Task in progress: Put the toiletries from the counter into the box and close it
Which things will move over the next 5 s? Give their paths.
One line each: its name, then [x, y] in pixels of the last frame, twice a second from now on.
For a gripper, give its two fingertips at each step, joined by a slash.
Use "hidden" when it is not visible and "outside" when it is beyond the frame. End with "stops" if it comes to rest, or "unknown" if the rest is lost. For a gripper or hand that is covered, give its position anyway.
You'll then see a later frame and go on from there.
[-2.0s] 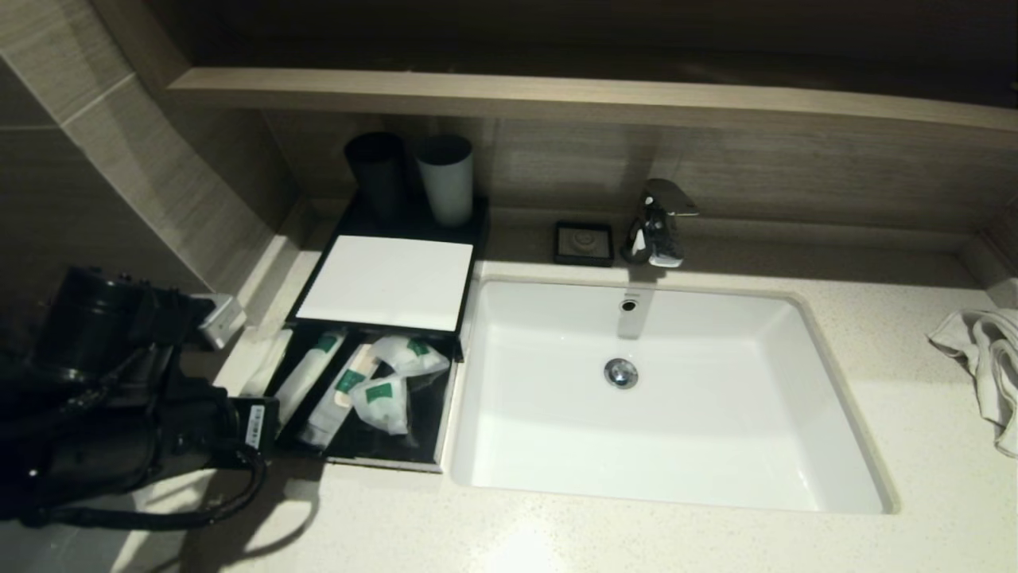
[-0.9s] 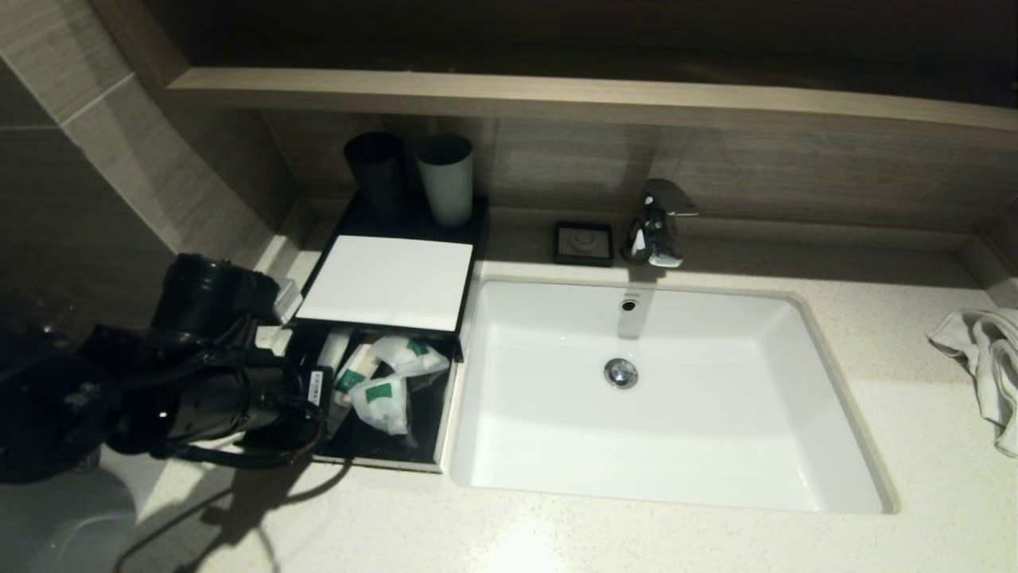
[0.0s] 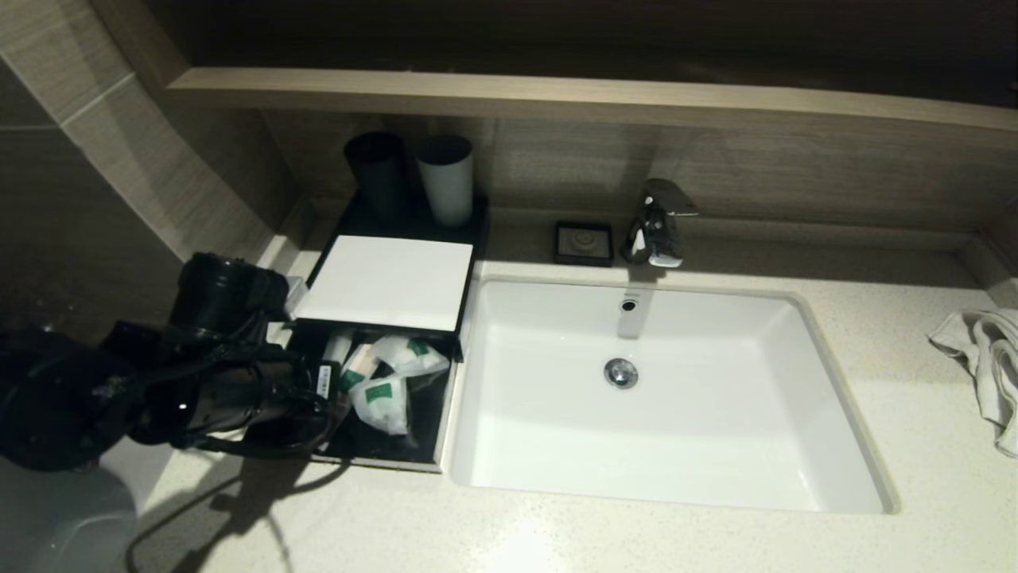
robot's left gripper: [304, 380]/[337, 382] [280, 368]/[348, 370] [248, 349]/[334, 352] [195, 342]/[270, 341] [183, 350]/[186, 350] [181, 387]/[183, 386] [205, 391]/[207, 391] [213, 396]/[215, 396] [206, 398]/[228, 400] [190, 400]/[249, 406] [185, 398]/[257, 408]

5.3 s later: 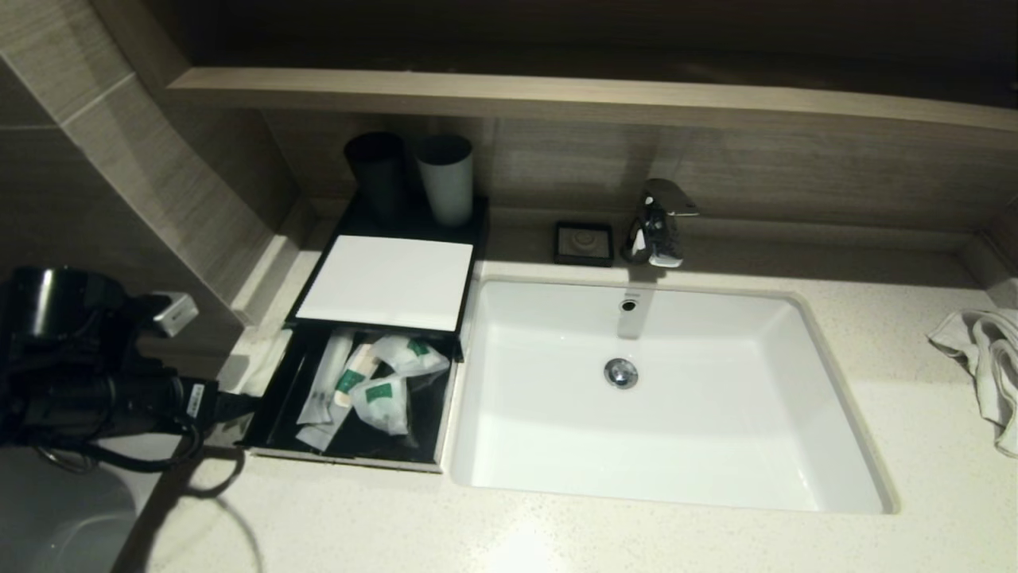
long white toothbrush packet: [256, 384] [256, 384] [256, 384] [256, 384] [256, 384] [254, 378] [252, 366] [249, 349] [235, 329] [224, 315] [224, 327]
robot's left gripper: [179, 396]/[256, 405] [175, 392]/[255, 400] [179, 393]/[258, 402] [182, 391]/[260, 400] [183, 394]/[261, 403] [201, 395]/[245, 400] [221, 399]/[223, 400] [210, 385]/[212, 385] [188, 370]/[190, 370] [161, 366]/[163, 366] [154, 389]/[157, 389]

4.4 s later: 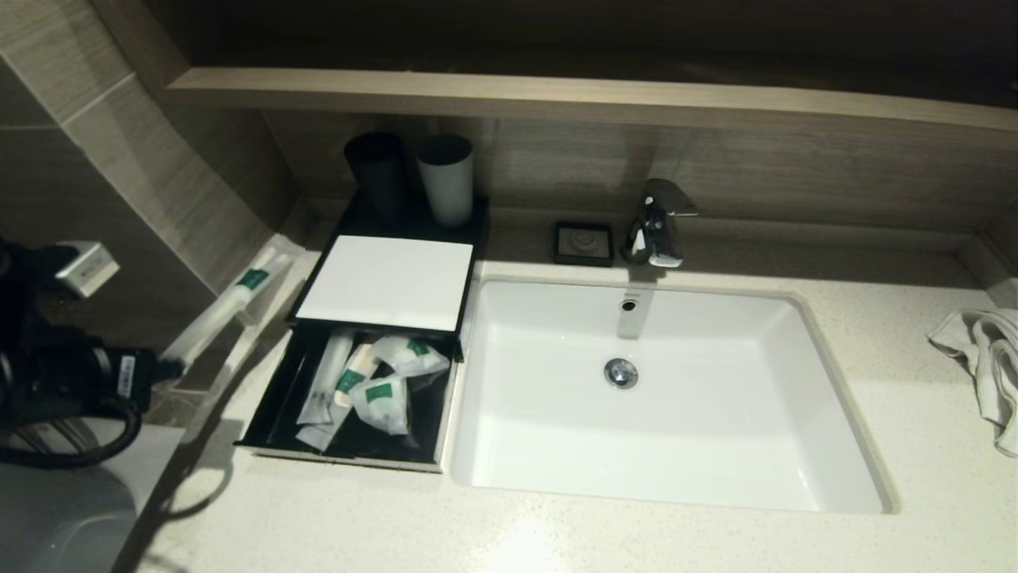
long white toothbrush packet: [224, 314] [221, 320] [240, 372] [259, 408] [274, 412] [291, 401] [307, 390] [322, 379] [330, 375] [338, 375] [341, 379]
robot's left gripper: [167, 369]/[169, 369] [151, 381]/[153, 381] [163, 437]/[165, 437] [180, 476]/[182, 476] [204, 478]/[207, 478] [227, 452]/[230, 452] [255, 439]/[257, 439] [280, 422]/[283, 422] [295, 415]/[297, 414] [308, 410]/[310, 410] [314, 410]/[316, 409]

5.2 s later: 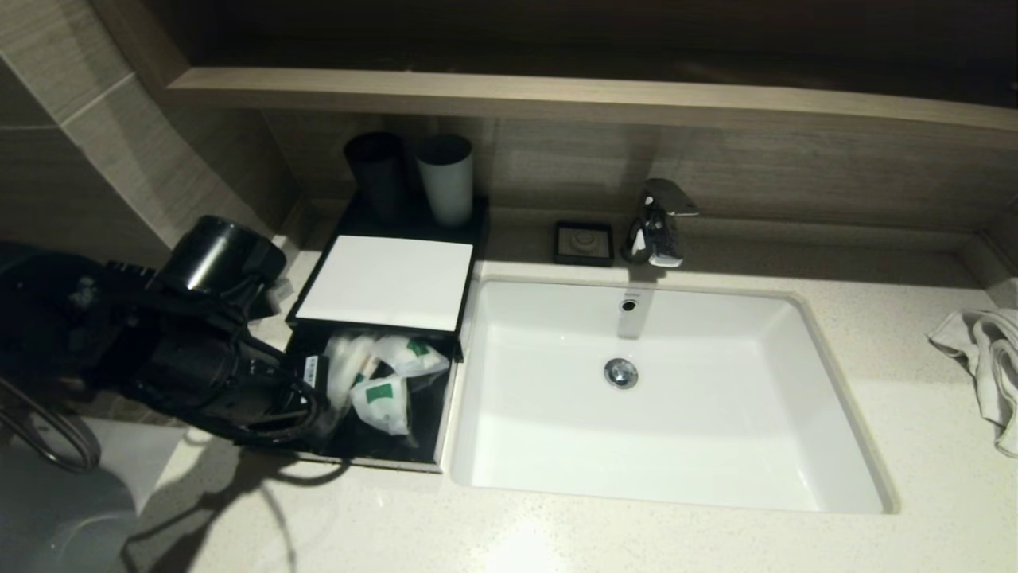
robot's left gripper: [308, 407]/[323, 405] [287, 397]/[348, 388] [263, 381]/[341, 368] [246, 419]/[249, 419] [221, 487]/[223, 487] [258, 477]/[260, 477] [272, 477]/[274, 477] [283, 472]/[285, 472] [289, 458]/[291, 458] [293, 460]/[295, 460] [303, 454]/[305, 454]

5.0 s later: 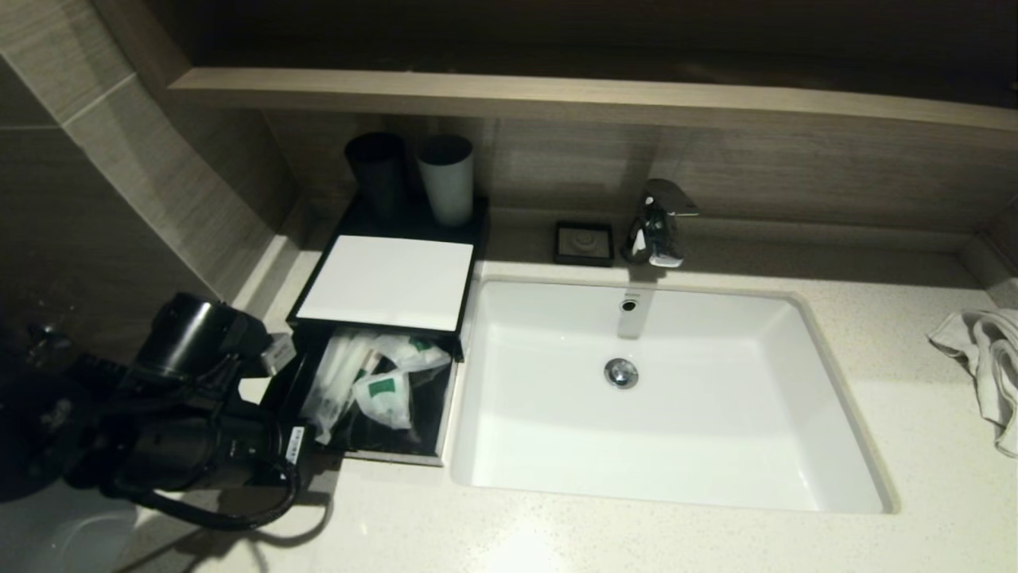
white wrapped toiletry packet: [331, 361] [337, 339] [344, 323] hidden hidden hidden hidden hidden hidden hidden hidden
long white toothbrush packet: [340, 379] [343, 353] [352, 336] hidden hidden hidden hidden hidden hidden hidden hidden
black box drawer: [358, 385] [364, 361] [371, 340] [376, 323] [380, 313] [381, 307] stops
robot's left gripper: [303, 454]/[305, 454] [321, 425]/[323, 425] [335, 398]/[337, 398] [345, 374]/[347, 374] [352, 361]/[353, 362] [354, 352]/[356, 352] [355, 343]/[357, 343] [356, 341]/[358, 341] [330, 365]/[332, 365] [290, 377]/[292, 377] [226, 392]/[228, 392]

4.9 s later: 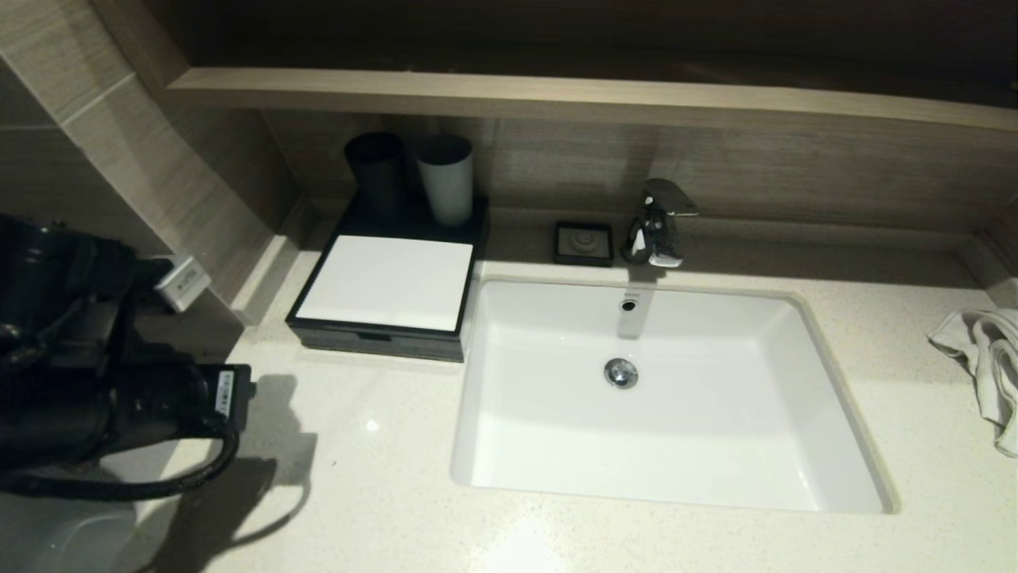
robot's left gripper: [245, 387]/[248, 387] [165, 404]/[168, 404] [43, 437]/[46, 437] outside outside outside outside outside outside stops

